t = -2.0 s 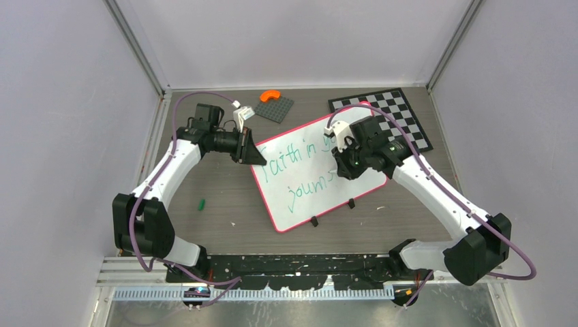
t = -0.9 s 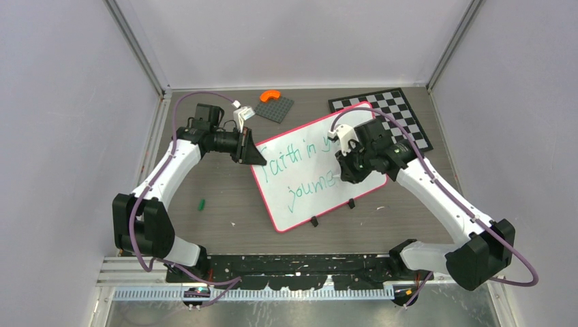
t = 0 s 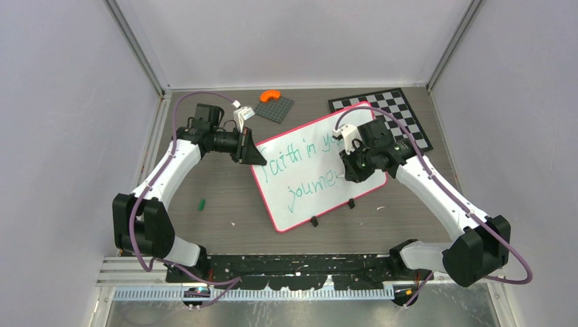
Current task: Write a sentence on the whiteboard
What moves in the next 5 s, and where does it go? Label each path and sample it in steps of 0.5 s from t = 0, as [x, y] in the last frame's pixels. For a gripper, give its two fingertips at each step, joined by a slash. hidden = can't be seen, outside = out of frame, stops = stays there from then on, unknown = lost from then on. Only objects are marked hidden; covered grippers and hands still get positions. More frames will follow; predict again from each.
white marker pen: [351, 175] [352, 172] [354, 168] [353, 182] [351, 184] [358, 178] [353, 174] [349, 170] [344, 170] [337, 179] [337, 182]
robot's left gripper: [265, 162]/[266, 162] [265, 162]/[266, 162] [265, 162]/[266, 162] [265, 162]/[266, 162] [265, 162]/[266, 162] [265, 162]/[266, 162] [265, 162]/[266, 162] [261, 157]/[267, 160] [217, 129]/[233, 133] [183, 199]/[197, 199] [193, 205]/[202, 208]
robot's right gripper: [348, 177]/[350, 175] [350, 170]/[352, 169] [350, 170]/[352, 168] [351, 190]/[353, 188] [346, 188]/[347, 186] [357, 179]/[360, 177] [357, 181]/[359, 179] [348, 172]/[350, 170] [341, 171]/[342, 170] [336, 183]/[337, 182] [336, 185]/[337, 183]

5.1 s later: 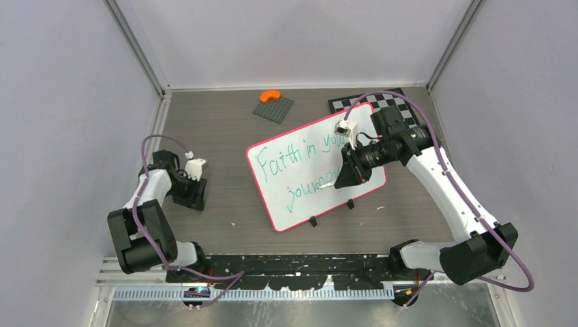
white marker pen: [337, 182] [337, 182] [337, 182] [330, 176] [322, 176] [317, 179] stops
green marker cap: hidden hidden [201, 200] [239, 166] [276, 168] [290, 182] [292, 185] stops
robot's left gripper: [193, 205]/[202, 208] [197, 204]/[204, 207] [202, 200]/[203, 200] [231, 142]/[232, 143] [280, 174]/[280, 175] [289, 185]/[289, 186] [289, 185]/[289, 186] [290, 187]/[290, 188] stops
robot's right gripper: [336, 185]/[337, 183] [336, 185]/[337, 183] [336, 185]/[337, 183] [331, 178]/[332, 177] [322, 176]/[322, 176] [319, 181]/[320, 180] stops

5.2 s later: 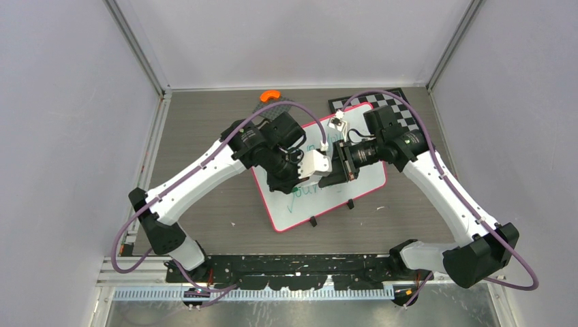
white marker pen: [315, 182] [317, 183] [318, 179] [316, 174] [322, 148] [315, 139] [307, 138] [306, 144] [309, 151] [307, 158] [298, 166]
green marker cap: [294, 189] [297, 188] [301, 183] [299, 178] [304, 150] [297, 140] [290, 139] [286, 146] [287, 154] [286, 162] [282, 169]
robot's left gripper: [290, 190]/[290, 191] [293, 189]/[293, 191] [300, 184]/[300, 185] [297, 177]/[297, 178] [296, 146]/[302, 169] [268, 135]/[278, 152] [282, 145]/[287, 156] [286, 148]/[287, 151] [288, 156]/[288, 157] [290, 165]/[290, 166] [272, 141]/[278, 155]
robot's right gripper: [320, 184]/[320, 183] [318, 186]/[319, 185] [315, 182]/[316, 181] [311, 176]/[312, 176] [318, 149]/[319, 149] [316, 134]/[316, 134] [308, 140]/[307, 140] [302, 148]/[301, 148] [300, 156]/[300, 156] [301, 163]/[301, 163] [300, 167]/[300, 167]

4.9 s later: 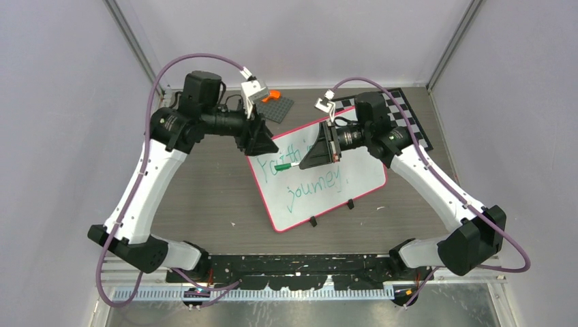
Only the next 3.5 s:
white marker pen: [299, 163] [297, 172] [289, 165] [262, 133] [238, 153] [213, 172] [206, 177] [205, 178]
green marker cap: [283, 167] [281, 174] hidden hidden hidden [200, 190] stops
robot's left gripper: [274, 137]/[280, 149] [280, 160]/[285, 178] [284, 177]/[285, 180] [245, 139]/[247, 140] [200, 162]/[201, 162] [203, 190]/[204, 191] [196, 188]/[206, 190] [176, 143]/[201, 149]
robot's right gripper: [300, 166]/[300, 166] [296, 176]/[296, 176] [294, 177]/[294, 177] [329, 131]/[332, 133] [384, 121]/[387, 129] [386, 148]/[399, 153] [390, 152]/[407, 155] [403, 142]/[424, 142]

